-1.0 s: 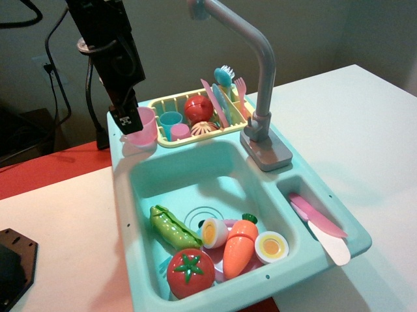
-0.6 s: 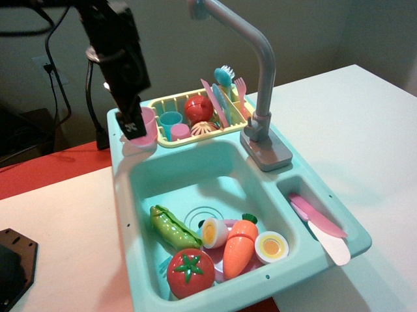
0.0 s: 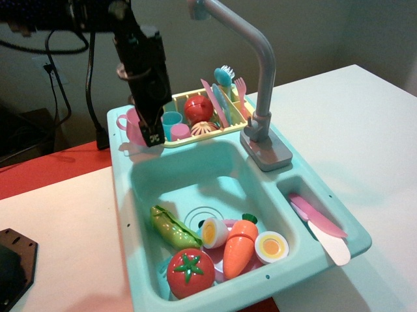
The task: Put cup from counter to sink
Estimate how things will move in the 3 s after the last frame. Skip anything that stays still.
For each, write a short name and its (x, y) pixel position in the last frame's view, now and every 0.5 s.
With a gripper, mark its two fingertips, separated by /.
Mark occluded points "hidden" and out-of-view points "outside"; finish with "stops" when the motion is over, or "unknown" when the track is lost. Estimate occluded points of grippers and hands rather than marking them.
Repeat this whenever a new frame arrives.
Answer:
pink cup with handle: (139, 127) (146, 120) (152, 112) (195, 111) (230, 152) (205, 186) (192, 204)
black robot gripper: (156, 145)/(141, 119) (157, 138)/(143, 113) (158, 131)/(144, 107) (203, 135)/(187, 106) (240, 185)/(223, 148) (212, 222)/(202, 184) (199, 239)/(190, 201)

